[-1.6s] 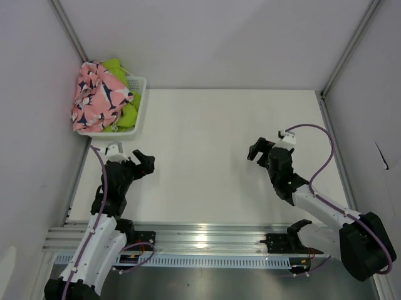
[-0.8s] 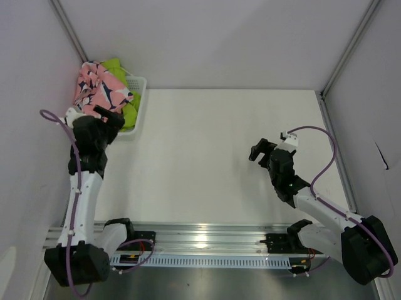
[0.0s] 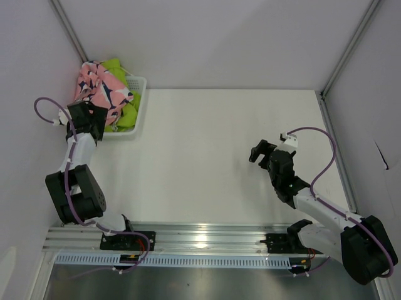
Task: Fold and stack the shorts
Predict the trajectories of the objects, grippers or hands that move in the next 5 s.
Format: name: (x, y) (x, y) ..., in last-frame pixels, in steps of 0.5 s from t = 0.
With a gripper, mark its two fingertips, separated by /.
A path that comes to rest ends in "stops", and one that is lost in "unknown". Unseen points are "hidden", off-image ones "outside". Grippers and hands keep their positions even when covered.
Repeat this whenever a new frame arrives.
pink shark-print shorts: (98, 97) (100, 97) (101, 96) (118, 98) (160, 124) (178, 180) (173, 175) (169, 172) (170, 173) (174, 171) (174, 176)
robot's left gripper: (102, 130)/(106, 111) (104, 120)/(106, 104) (109, 107)/(109, 107) (118, 56)/(118, 56) (113, 50)/(113, 50) (171, 143)/(171, 143) (159, 131)/(159, 131) (158, 135)/(158, 135) (157, 140)/(157, 140) (152, 137)/(152, 137) (160, 136)/(173, 133)
robot's right gripper: (253, 148)/(272, 154) (253, 149)/(272, 155) (253, 149)/(272, 155) (253, 149)/(272, 155) (253, 149)/(272, 155) (251, 150)/(270, 155) (219, 169)/(233, 163) (199, 185)/(208, 175) (201, 180)/(201, 180) (212, 172)/(212, 172) (219, 163)/(234, 158)

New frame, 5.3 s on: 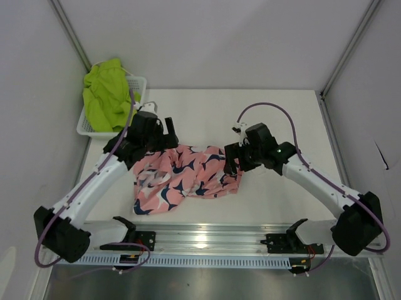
robot's left gripper: (156, 144)/(177, 140) (175, 154)/(195, 158) (180, 155)/(198, 162) (182, 157)/(200, 163) (195, 163)/(210, 173) (207, 175)/(222, 189) (212, 174)/(222, 184) (226, 183)/(226, 183) (220, 180)/(220, 180) stops
robot's right gripper: (225, 170)/(241, 165) (230, 181)/(240, 179) (229, 182)/(237, 181) (231, 184)/(233, 184) (232, 174)/(232, 174) (235, 170)/(235, 170) (234, 172)/(234, 172) (231, 171)/(231, 171) (229, 177)/(231, 177) (223, 180)/(227, 178) (223, 180)/(225, 178)

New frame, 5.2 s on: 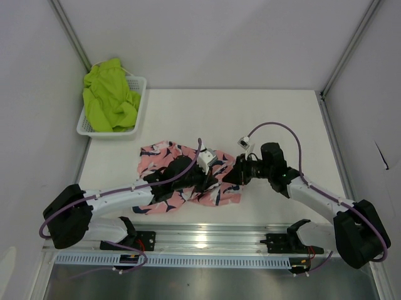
pink shark-print shorts: (184, 176) (186, 176) (196, 174) (211, 169) (220, 165) (233, 154) stops
robot's left gripper: (217, 180)/(217, 180) (216, 176)/(219, 179) (215, 168)/(218, 171) (209, 168)/(211, 170) (202, 175)/(207, 179) (197, 180)/(202, 184) (194, 185)/(202, 191) (184, 176)/(202, 187) (189, 184)/(200, 192) (191, 187)/(201, 195) (191, 187)/(195, 190)
robot's right gripper: (222, 179)/(223, 178) (224, 163)/(224, 163) (227, 141)/(227, 141) (240, 124)/(240, 124) (245, 117)/(245, 117) (258, 107)/(258, 107) stops

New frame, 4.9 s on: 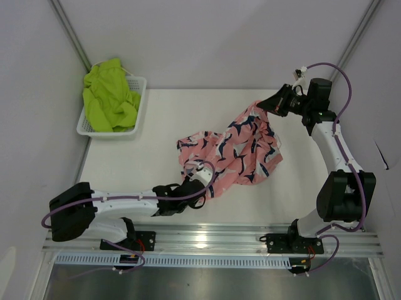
pink shark-print shorts: (233, 154) (233, 154) (224, 142) (215, 131) (215, 142) (220, 157) (201, 111) (217, 135) (220, 153) (224, 171) (225, 154)
robot's left gripper: (191, 187)/(197, 192) (190, 183)/(190, 183) (171, 128)/(171, 128) (117, 103)/(117, 103) (82, 109)/(82, 109) (121, 92)/(121, 92) (99, 92)/(99, 92) (72, 101)/(72, 101) (146, 108)/(146, 108) (168, 135)/(168, 135) (165, 113)/(165, 113)
robot's right gripper: (258, 105)/(258, 105) (261, 106)/(261, 106) (272, 100)/(272, 100) (290, 84)/(290, 84) (312, 108)/(312, 108) (292, 75)/(292, 75) (296, 75)/(296, 75) (312, 88)/(312, 88) (271, 114)/(271, 114) (254, 116)/(254, 116) (250, 92)/(250, 92)

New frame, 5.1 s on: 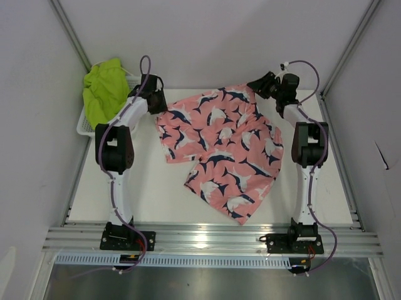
robot's left gripper: (161, 112)/(166, 111) (149, 110)/(166, 106) (189, 143)/(207, 145) (206, 172)/(223, 178) (204, 180)/(218, 185) (194, 169)/(206, 171) (181, 173)/(195, 175) (189, 175)/(205, 181) (207, 197)/(220, 209) (210, 207)/(220, 218) (215, 214)/(223, 223)
robot's right gripper: (248, 85)/(252, 88) (258, 92)/(268, 101) (277, 118)/(285, 125) (279, 132)/(284, 137) (277, 134)/(279, 136) (284, 144)/(284, 144) (284, 149)/(288, 152) (280, 147)/(283, 149) (281, 148)/(281, 148) stops

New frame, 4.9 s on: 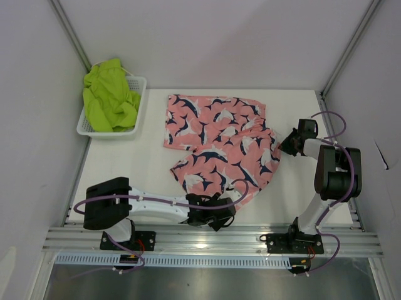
pink shark-print shorts: (221, 152) (221, 152) (221, 153) (221, 154) (224, 161) (230, 158) (236, 156) (232, 148) (228, 137) (227, 131) (226, 128)
robot's left gripper: (214, 213)/(222, 222) (216, 215)/(225, 224) (214, 214)/(222, 220) (221, 220)/(221, 220) (225, 232)/(225, 232) (239, 244)/(239, 244) (222, 201)/(222, 201) (198, 144)/(198, 144) (188, 118)/(188, 118) (181, 119)/(181, 119) (175, 118)/(175, 118)
robot's right gripper: (280, 148)/(280, 148) (280, 147)/(280, 147) (280, 147)/(280, 147) (280, 147)/(280, 147) (288, 153)/(288, 153) (303, 153)/(303, 153) (306, 134)/(306, 134) (297, 118)/(297, 118) (288, 102)/(288, 102) (276, 89)/(276, 89) (264, 75)/(267, 87)

